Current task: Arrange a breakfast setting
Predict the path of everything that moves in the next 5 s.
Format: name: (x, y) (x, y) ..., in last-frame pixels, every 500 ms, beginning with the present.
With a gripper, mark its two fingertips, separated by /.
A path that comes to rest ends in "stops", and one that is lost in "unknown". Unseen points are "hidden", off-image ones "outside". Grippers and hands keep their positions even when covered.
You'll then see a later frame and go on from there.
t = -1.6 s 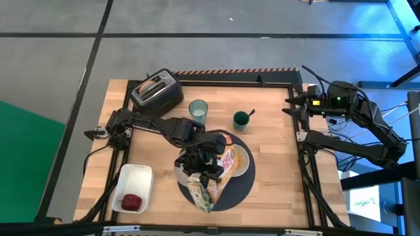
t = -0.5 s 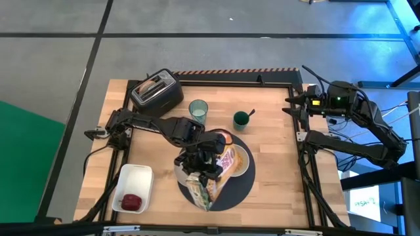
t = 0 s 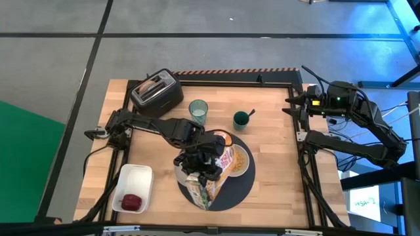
yellow cereal box: (210, 171) (211, 171) (213, 171) (214, 170) (220, 154) (228, 131) (241, 106) (252, 72) (257, 54) (255, 51) (252, 47)
robot's left gripper: (197, 183)/(205, 187) (196, 183)/(204, 187) (198, 185)/(205, 189) (197, 183)/(203, 189) (200, 174)/(204, 181) (195, 150)/(198, 159) (213, 123)/(214, 135) (231, 83)/(232, 93) (239, 80)/(239, 90) (235, 77)/(234, 85) (227, 66)/(227, 74)
robot's right gripper: (282, 110)/(285, 102) (282, 110)/(285, 102) (282, 110)/(285, 102) (282, 111)/(285, 102) (282, 110)/(282, 103) (303, 97)/(299, 91) (313, 95)/(304, 85) (289, 84)/(287, 71) (273, 60)/(276, 48) (266, 58)/(266, 51) (268, 49)/(268, 49)

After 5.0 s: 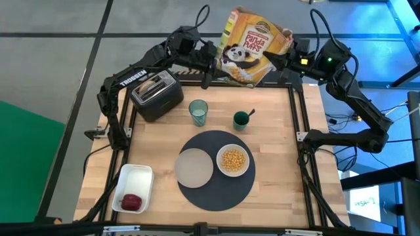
yellow cereal box: (252, 47) (260, 48) (268, 48) (272, 57) (271, 71) (271, 84) (272, 88) stops
robot's left gripper: (227, 66)/(227, 74) (228, 60)/(229, 71) (224, 44)/(226, 59) (219, 47)/(222, 60) (220, 48)/(223, 62) (222, 56)/(224, 69) (213, 58)/(216, 71) (188, 73)/(196, 85) (158, 73)/(163, 77) (149, 79)/(154, 83) (144, 85)/(148, 89)
robot's right gripper: (268, 49)/(268, 49) (265, 49)/(265, 49) (283, 43)/(283, 43) (279, 78)/(279, 78) (281, 91)/(281, 91) (276, 94)/(279, 93) (277, 86)/(286, 82) (286, 71)/(296, 66) (274, 73)/(282, 68) (274, 77)/(281, 72) (271, 75)/(279, 70)

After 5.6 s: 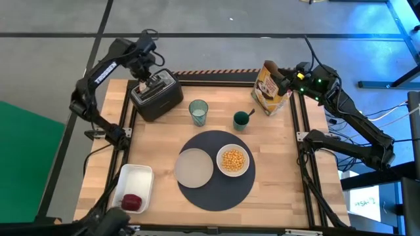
bagel half: (145, 85) (166, 109) (187, 150) (188, 156) stops
robot's left gripper: (145, 80)/(146, 80) (163, 106)/(164, 106) (183, 150)/(184, 150) (185, 149)/(187, 153) (167, 144)/(172, 149) (156, 159)/(161, 163) (146, 179)/(148, 187) (143, 179)/(142, 191) (141, 180)/(134, 193) (137, 190)/(132, 203) (133, 196)/(129, 209)
robot's right gripper: (271, 74)/(278, 70) (270, 73)/(276, 69) (270, 71)/(274, 66) (269, 74)/(272, 68) (268, 79)/(271, 70) (258, 93)/(258, 85) (256, 97)/(256, 87) (241, 105)/(243, 95) (220, 136)/(224, 128) (221, 146)/(226, 139) (221, 145)/(226, 138)

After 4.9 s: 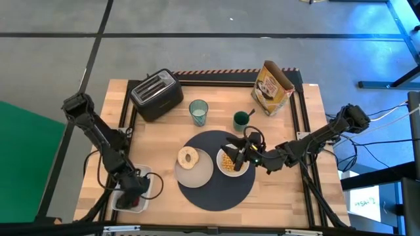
red apple: (130, 203) (129, 203) (128, 203) hidden (159, 174) (171, 162) (186, 148) (193, 141) (190, 141) (188, 135) (188, 135)
robot's left gripper: (134, 193)/(129, 206) (131, 195)/(128, 207) (130, 194)/(128, 206) (129, 192)/(126, 203) (156, 173)/(152, 186) (189, 142)/(188, 156) (195, 135)/(195, 148) (196, 135)/(195, 149) (188, 131)/(188, 151) (164, 128)/(165, 145) (176, 129)/(177, 139)
robot's right gripper: (221, 145)/(226, 138) (221, 145)/(226, 138) (221, 145)/(226, 139) (221, 144)/(226, 137) (219, 148)/(222, 142) (208, 150)/(213, 143) (194, 146)/(203, 137) (192, 143)/(199, 137) (186, 145)/(189, 138) (194, 134)/(189, 126) (192, 134)/(188, 127)

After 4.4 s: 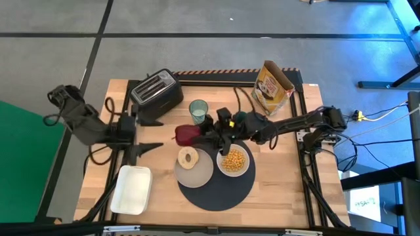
red apple: (188, 135) (188, 135) (188, 134) (188, 135) (188, 136) (188, 136) (187, 135) (186, 155) (187, 170) (186, 177) (186, 177)
robot's left gripper: (165, 126)/(165, 145) (174, 126)/(176, 138) (177, 135)/(177, 136) (177, 133)/(178, 138) (177, 137)/(177, 140) (177, 138)/(177, 139) (175, 138)/(175, 138) (186, 152)/(186, 152) (191, 172)/(191, 172) (188, 174)/(187, 176) (188, 167)/(187, 173)
robot's right gripper: (193, 136)/(189, 129) (192, 134)/(189, 127) (192, 135)/(188, 128) (192, 136)/(188, 129) (192, 137)/(188, 130) (191, 137)/(188, 130) (191, 135)/(187, 126) (196, 133)/(197, 126) (211, 133)/(216, 126) (212, 133)/(218, 127) (213, 134)/(219, 128)

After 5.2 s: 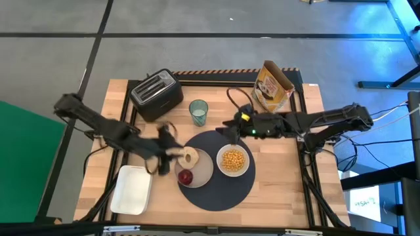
translucent green glass: (198, 112) (198, 112) (198, 112) (198, 112) (198, 112) (200, 119) (203, 128) (205, 135) stops
robot's left gripper: (185, 149)/(185, 156) (179, 103)/(182, 108) (179, 79)/(183, 81) (199, 93)/(202, 97) (198, 98)/(201, 102) (200, 104)/(200, 105) (207, 117)/(207, 118) (205, 127)/(205, 128) (207, 125)/(207, 130) (210, 109)/(211, 117) (208, 98)/(209, 107)
robot's right gripper: (216, 128)/(223, 123) (214, 112)/(221, 107) (222, 97)/(227, 85) (243, 79)/(254, 70) (251, 91)/(262, 85) (252, 89)/(263, 84) (251, 90)/(263, 85) (247, 105)/(258, 100) (249, 119)/(260, 116) (249, 115)/(260, 111) (247, 115)/(253, 113)

